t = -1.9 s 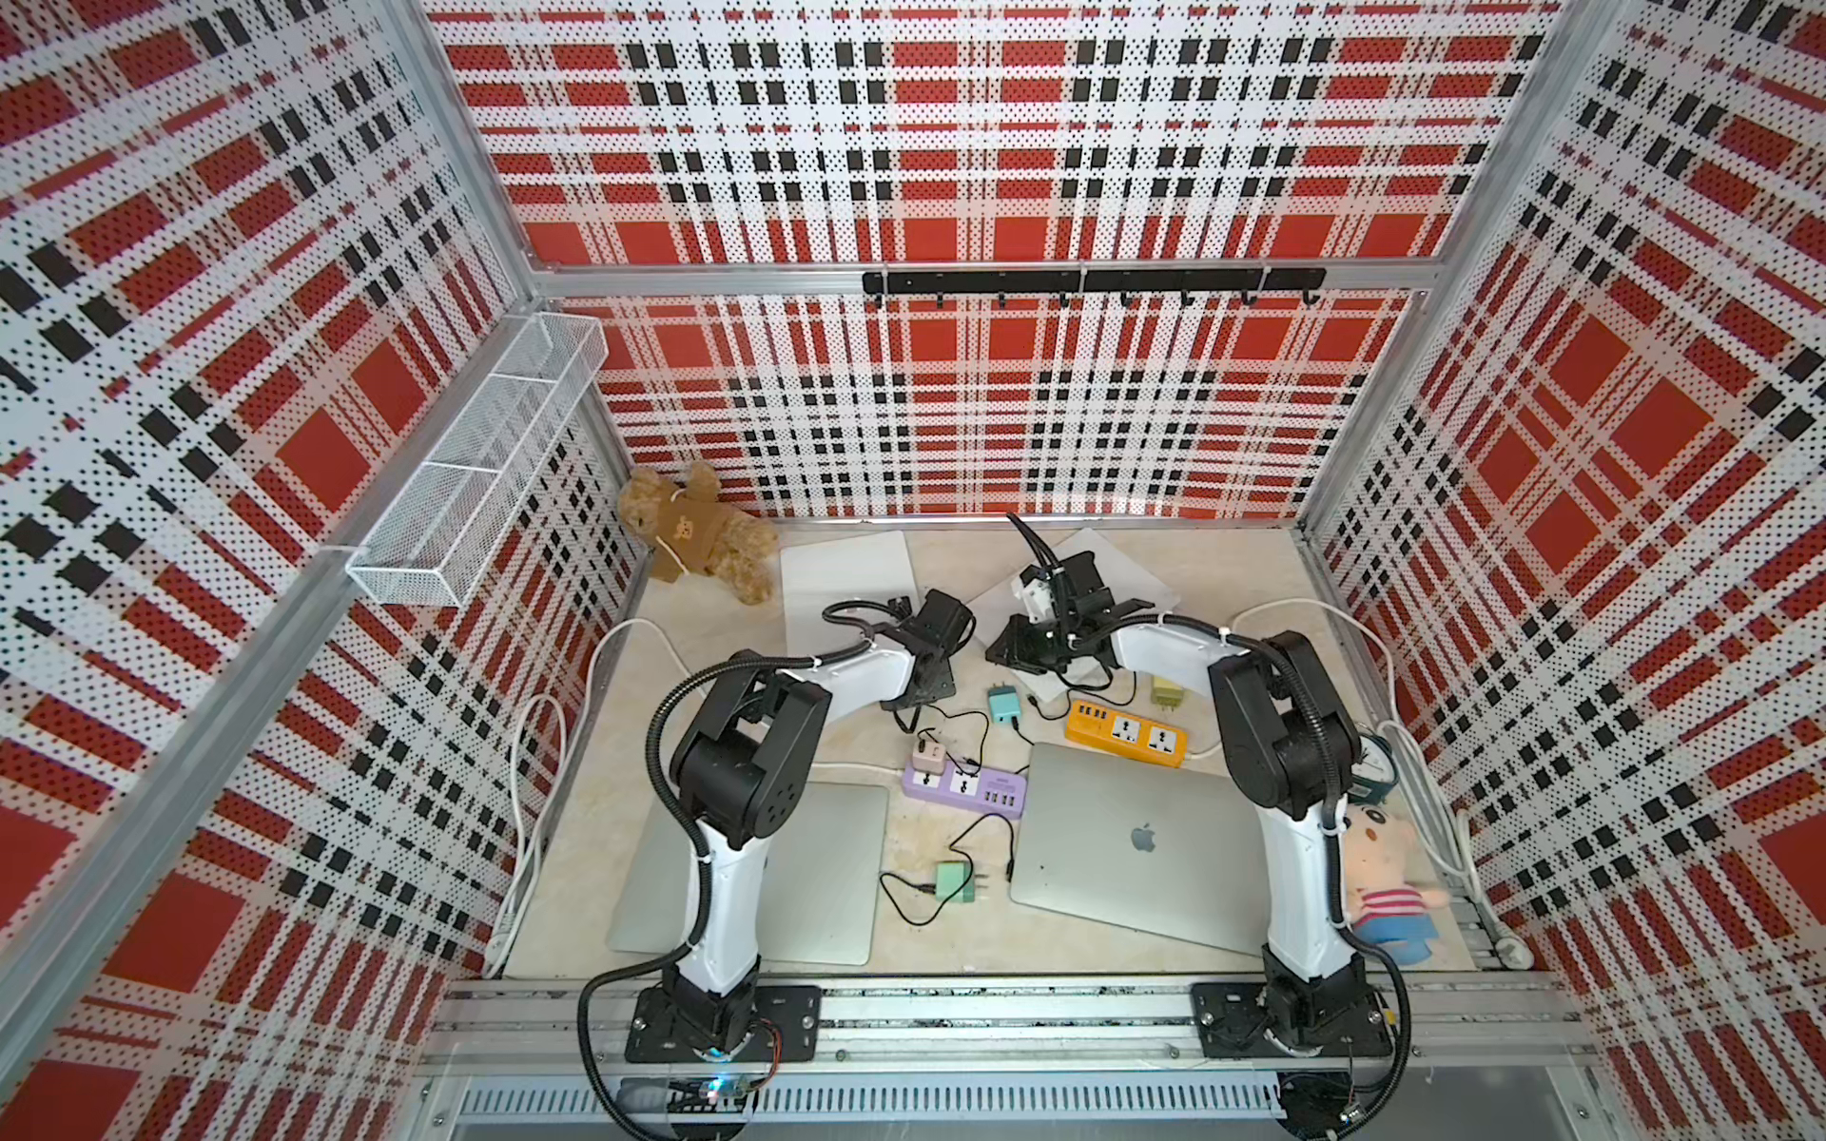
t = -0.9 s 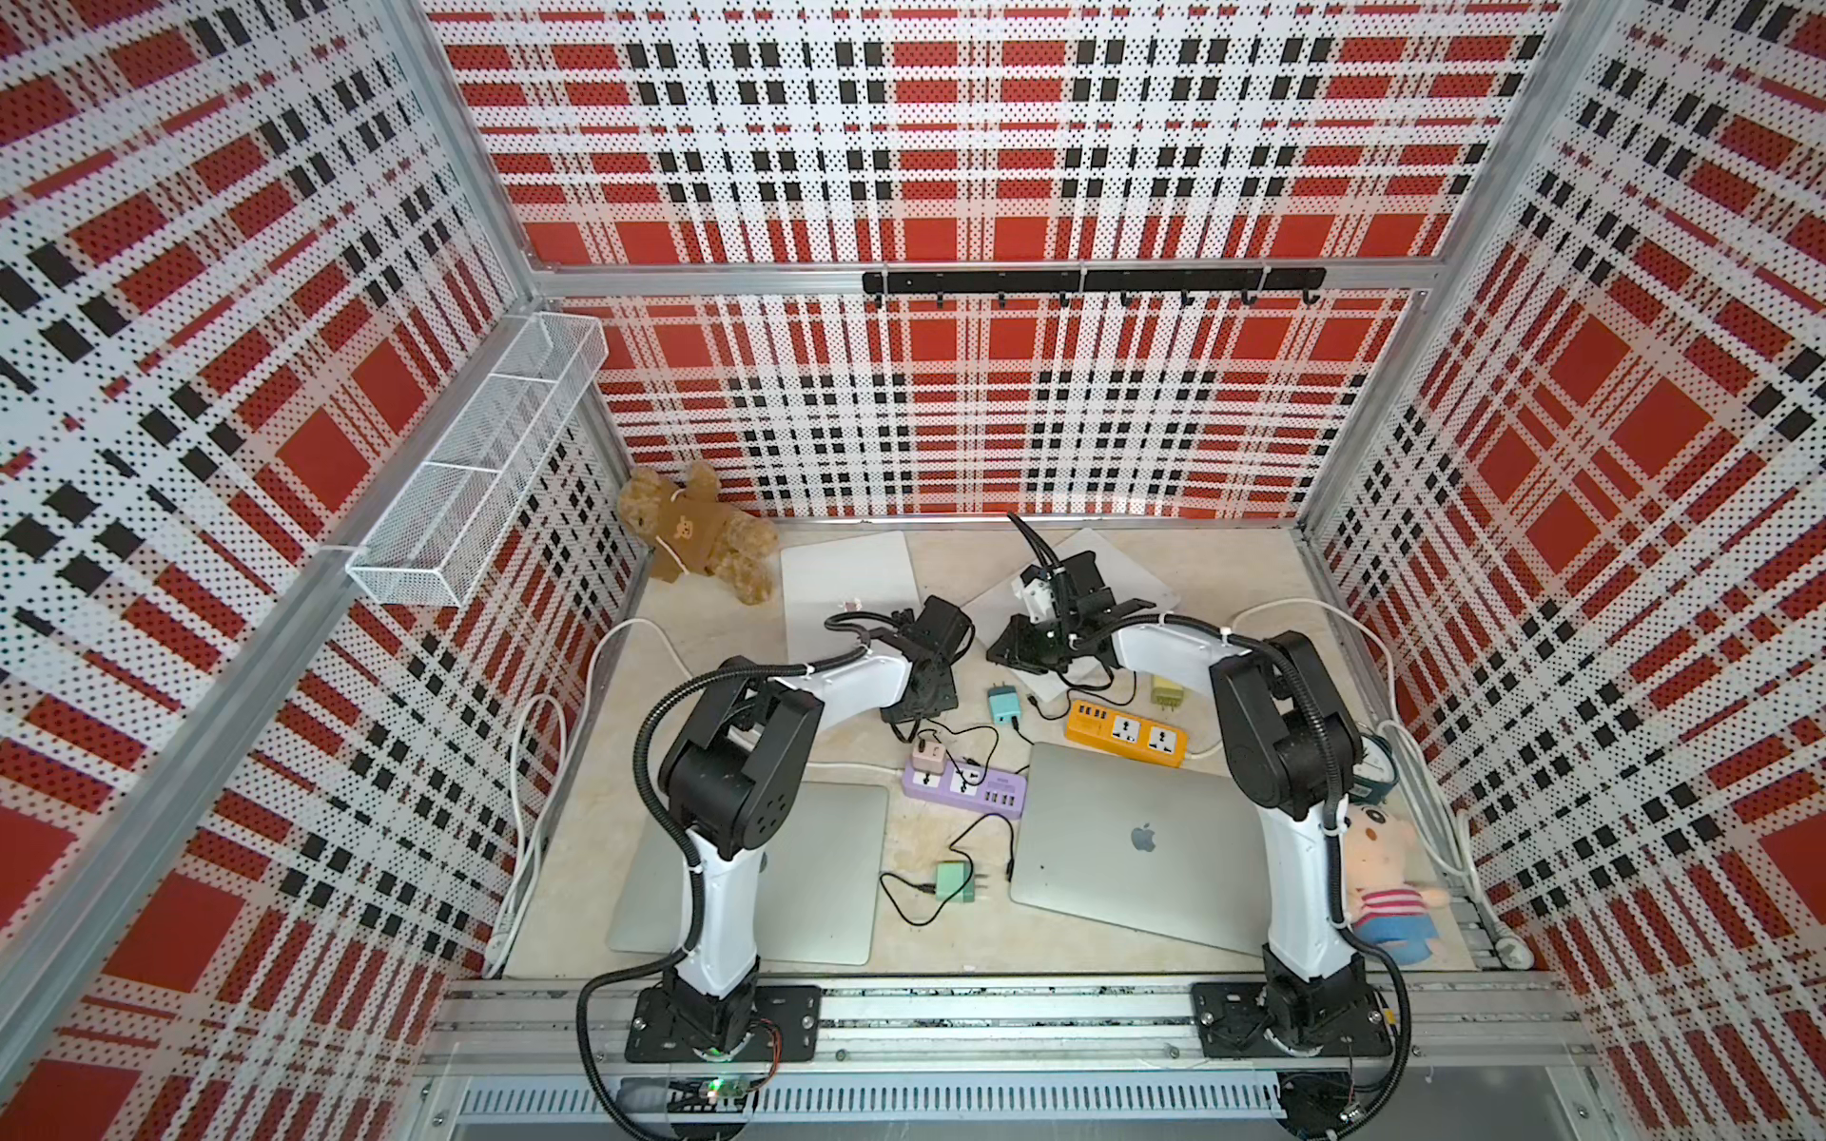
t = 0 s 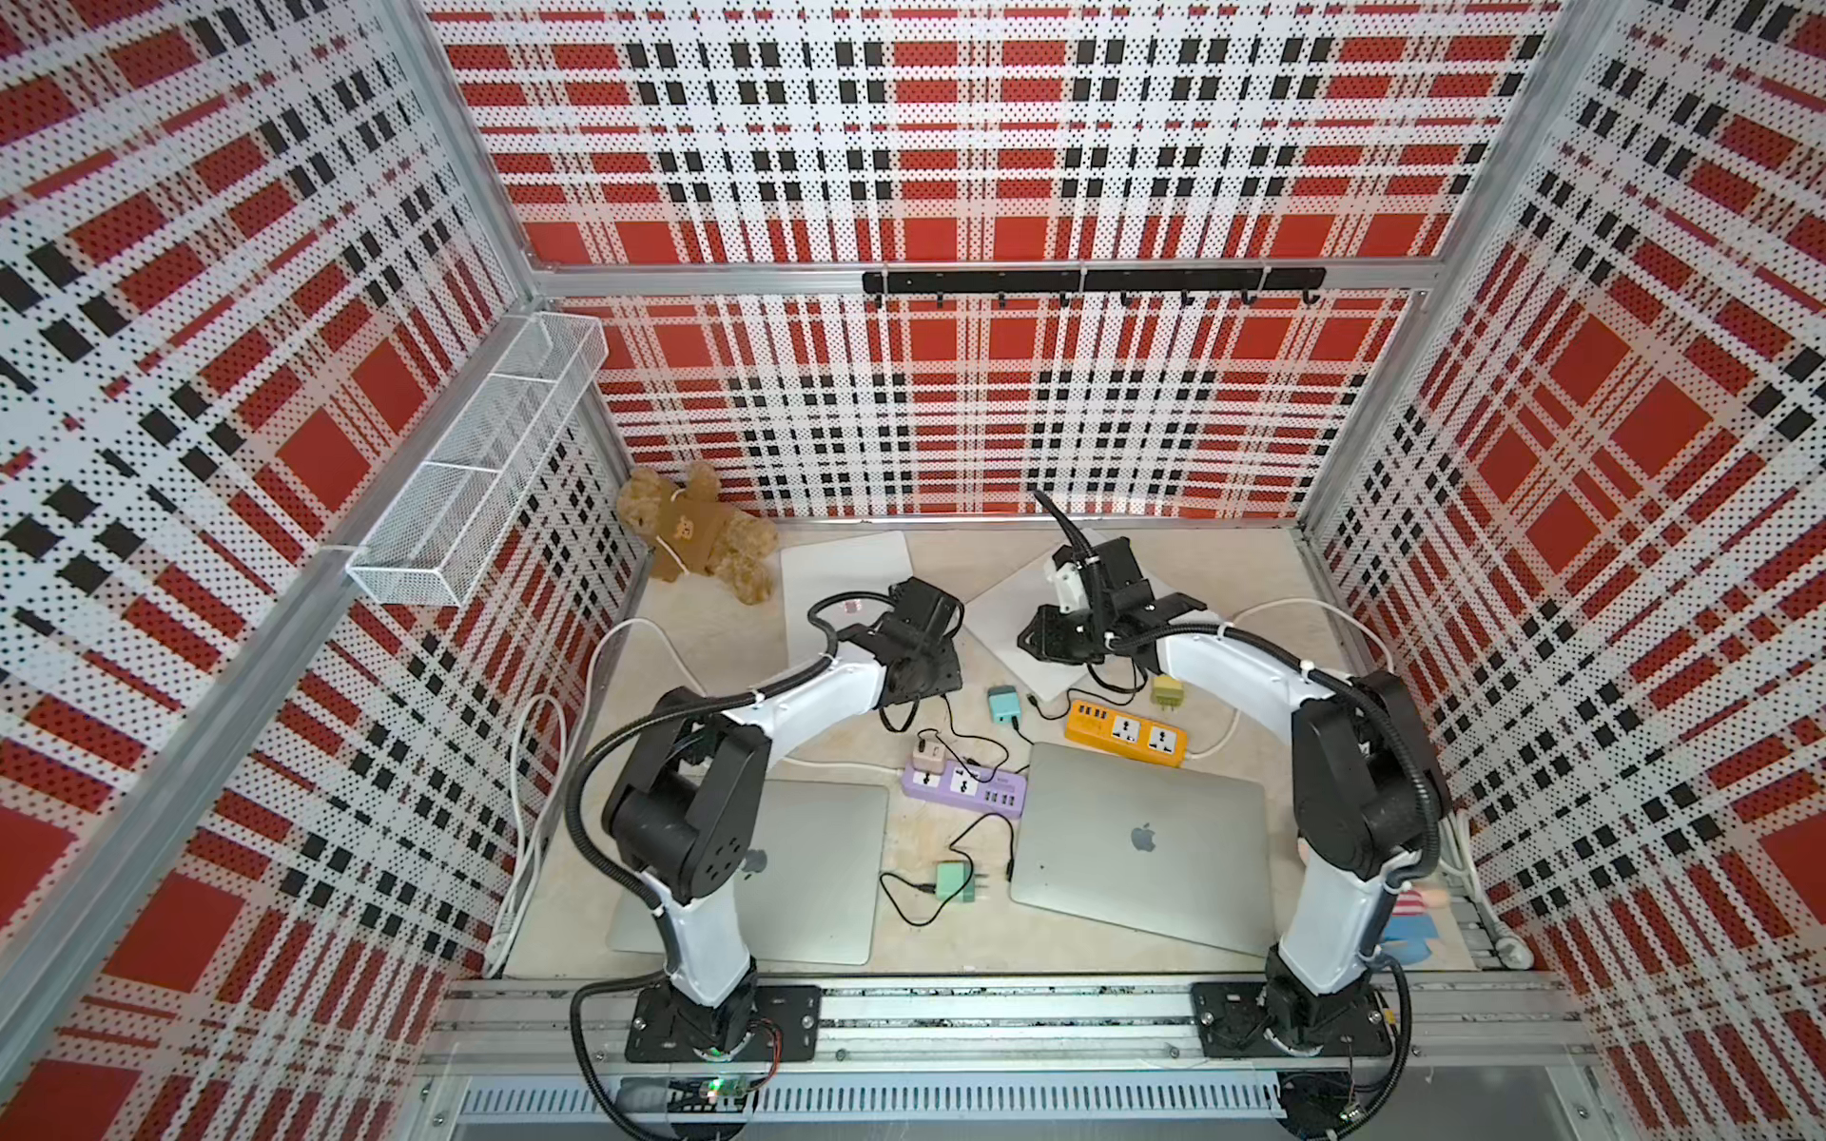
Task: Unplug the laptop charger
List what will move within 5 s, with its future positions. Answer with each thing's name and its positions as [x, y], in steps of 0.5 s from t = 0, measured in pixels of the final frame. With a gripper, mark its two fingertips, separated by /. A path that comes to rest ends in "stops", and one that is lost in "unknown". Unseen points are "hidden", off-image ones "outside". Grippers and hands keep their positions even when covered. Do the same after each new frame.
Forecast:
robot's left gripper: [917, 678]/[950, 670] [878, 684]/[918, 678] [882, 731]/[927, 731] [887, 754]/[940, 761] [898, 765]/[946, 774] [913, 754]/[951, 761] [915, 754]/[945, 760] stops
robot's right gripper: [1017, 641]/[1029, 642] [1014, 691]/[1028, 694] [1033, 730]/[1042, 732] [1034, 737]/[1043, 740] [1032, 734]/[1040, 737] [1029, 752]/[1038, 755] [1013, 782]/[1021, 785] [1004, 791]/[1007, 792] stops

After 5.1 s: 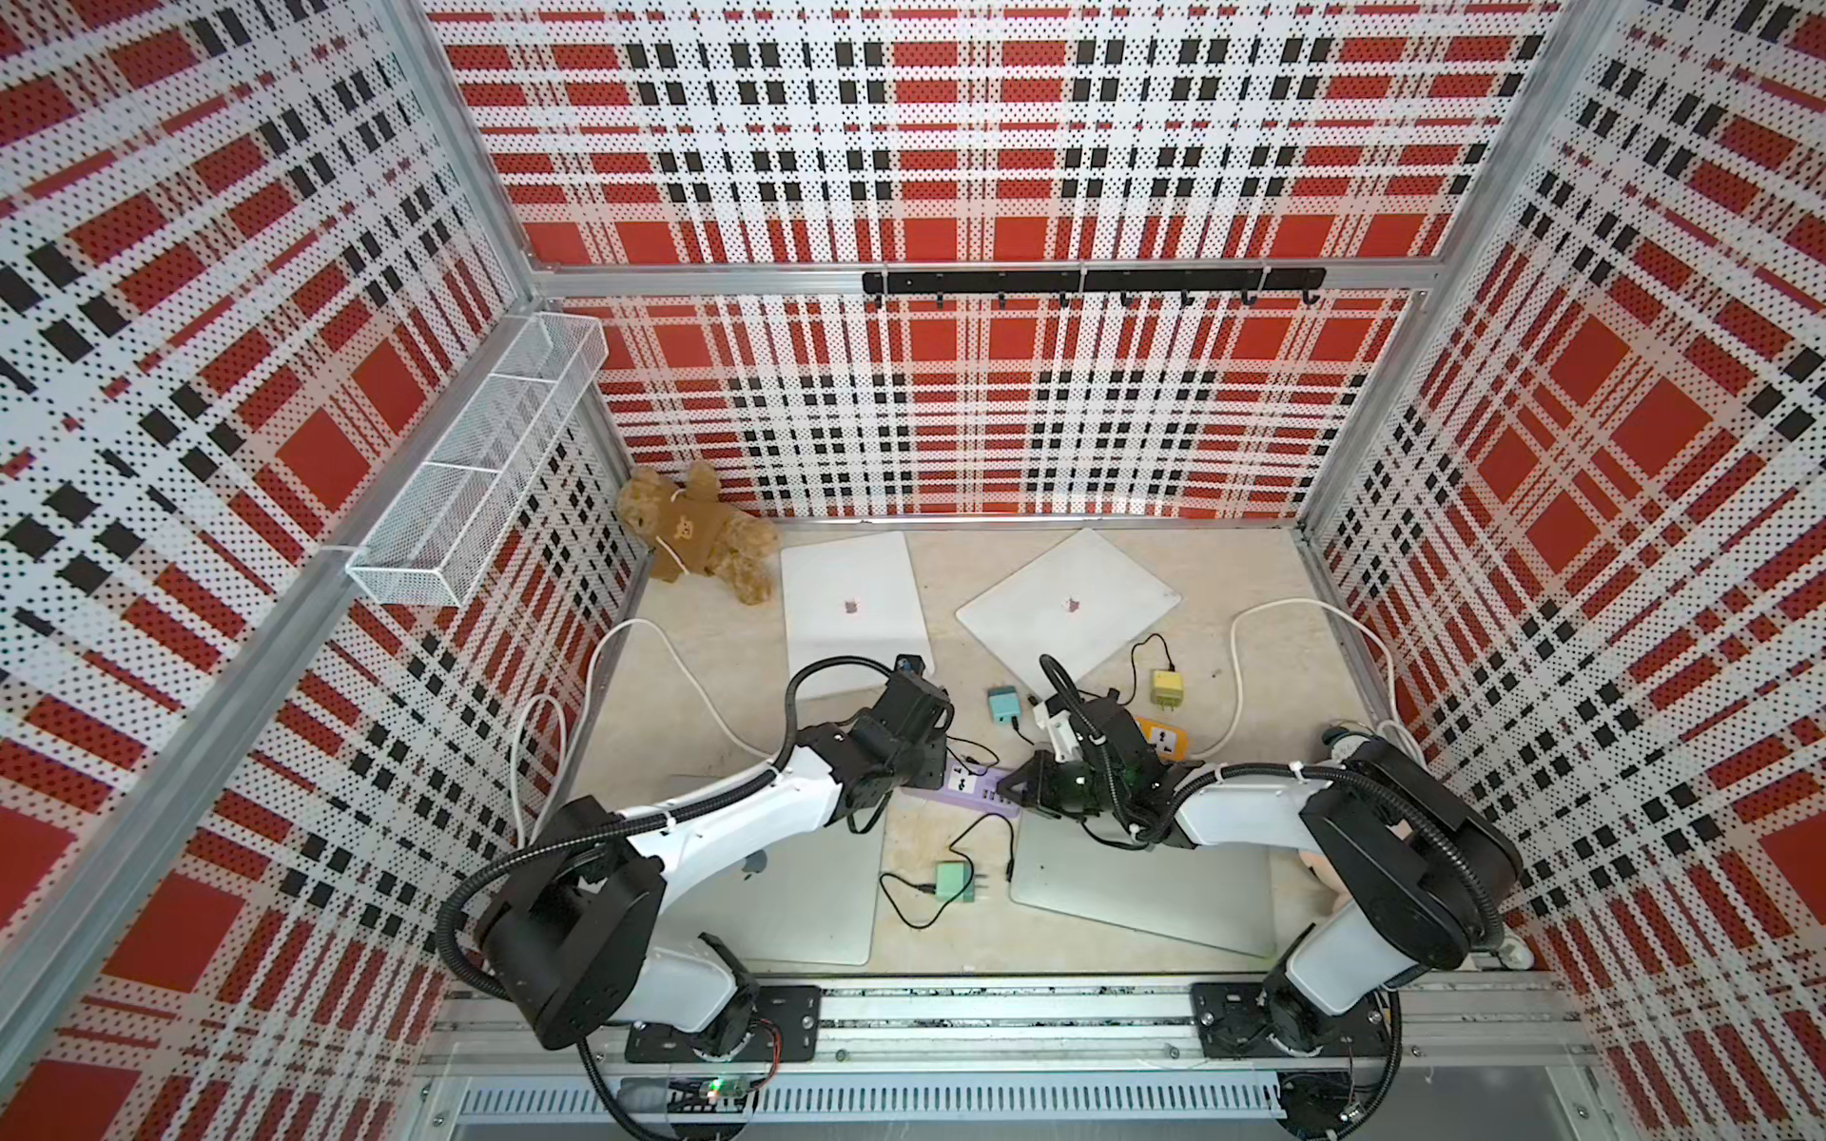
robot's left gripper: [909, 747]/[939, 750] [911, 738]/[942, 741] [916, 729]/[947, 733] [905, 717]/[936, 722] [889, 713]/[917, 726] [870, 717]/[893, 735] [876, 711]/[897, 731] [881, 706]/[901, 727] [885, 703]/[905, 723] [892, 701]/[912, 720] [893, 695]/[920, 717]
robot's right gripper: [999, 790]/[1001, 790] [1001, 790]/[1002, 790] [1010, 785]/[1011, 785] [1020, 779]/[1021, 779] [1027, 773]/[1028, 773] [1041, 763]/[1042, 763] stops

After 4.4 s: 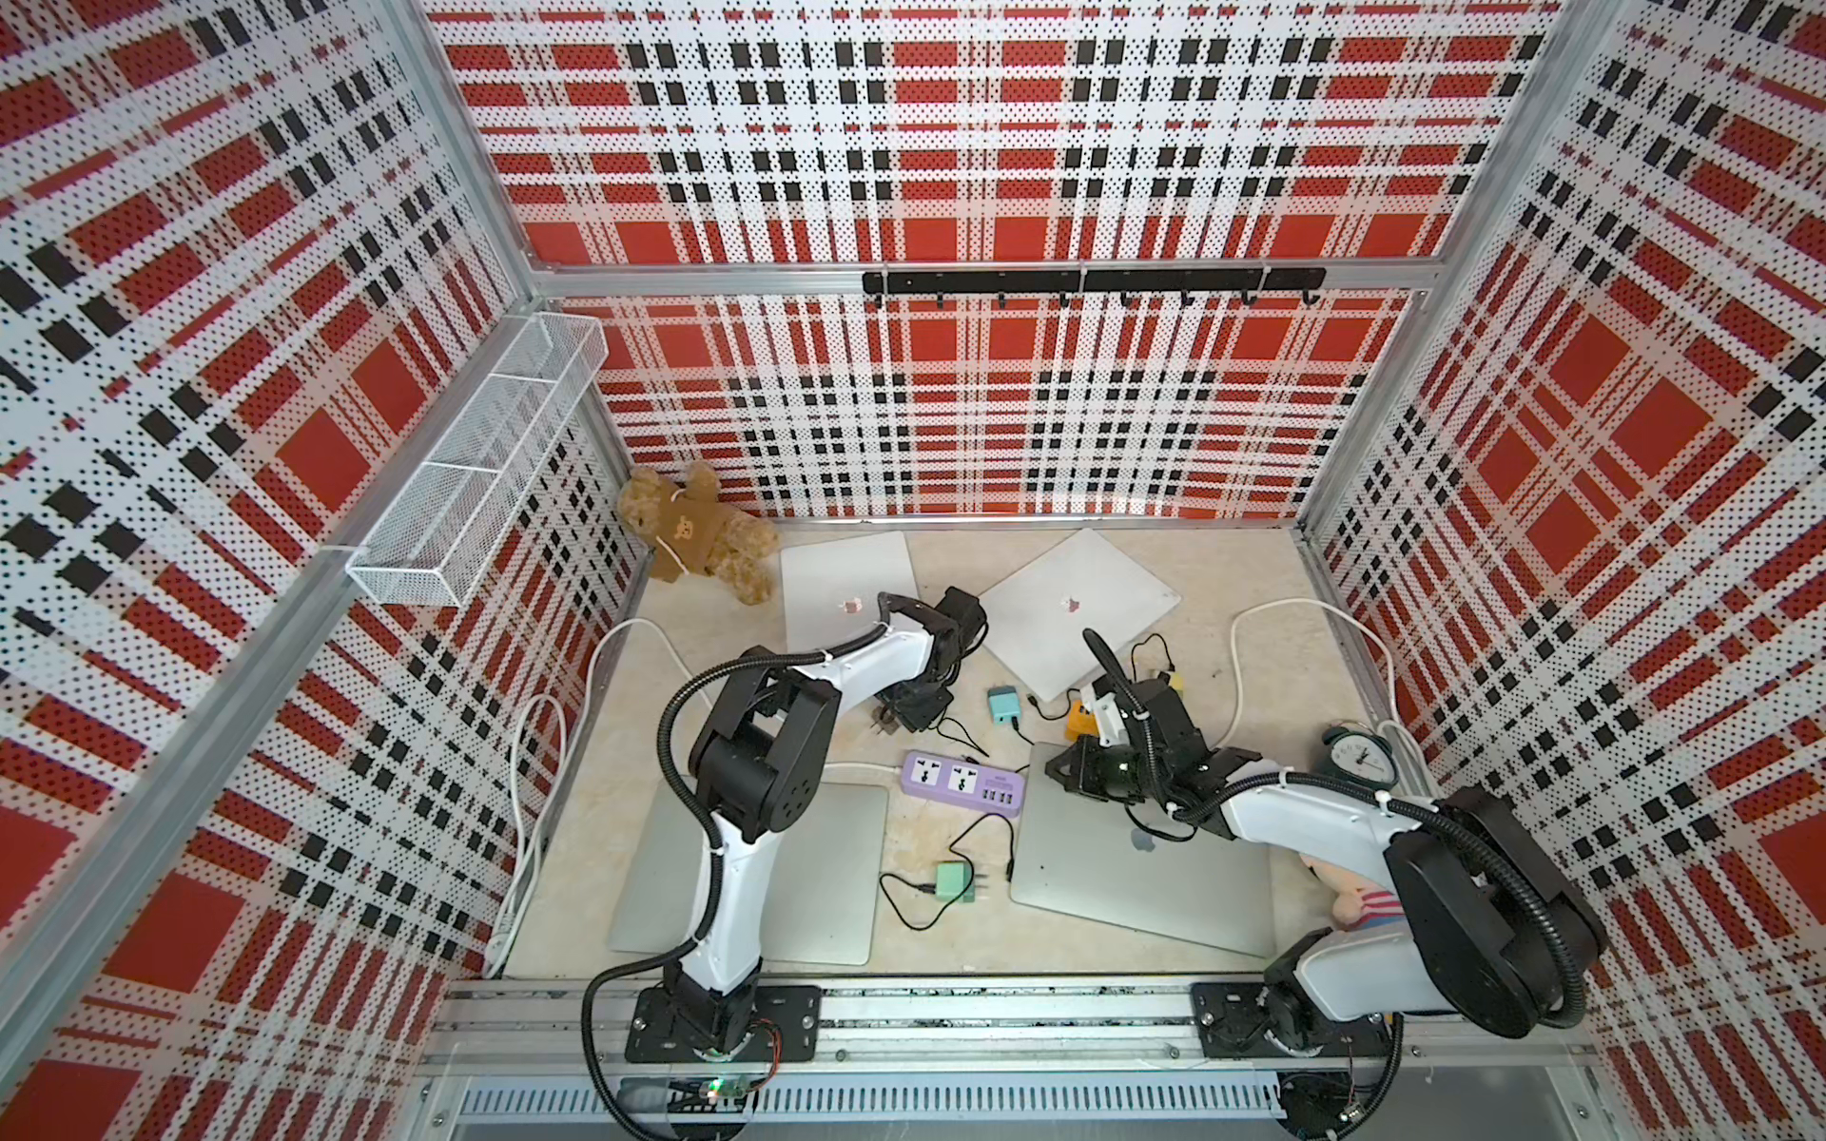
robot's left gripper: [891, 701]/[912, 721] [895, 694]/[920, 715] [893, 692]/[923, 717] [883, 675]/[917, 700] [805, 607]/[881, 621] [704, 697]/[783, 683] [669, 699]/[746, 675] [682, 702]/[756, 684] [699, 691]/[772, 679] [675, 685]/[746, 660] [674, 686]/[745, 661]
robot's right gripper: [1049, 768]/[1050, 768] [1049, 770]/[1051, 771] [1051, 772]/[1053, 772] [1048, 740]/[1050, 740] [1072, 696]/[1115, 703] [1111, 698]/[1179, 696] [1164, 697]/[1243, 689] [1214, 687]/[1293, 696] [1207, 684]/[1285, 693] [1210, 652]/[1284, 662] [1203, 660]/[1276, 668]

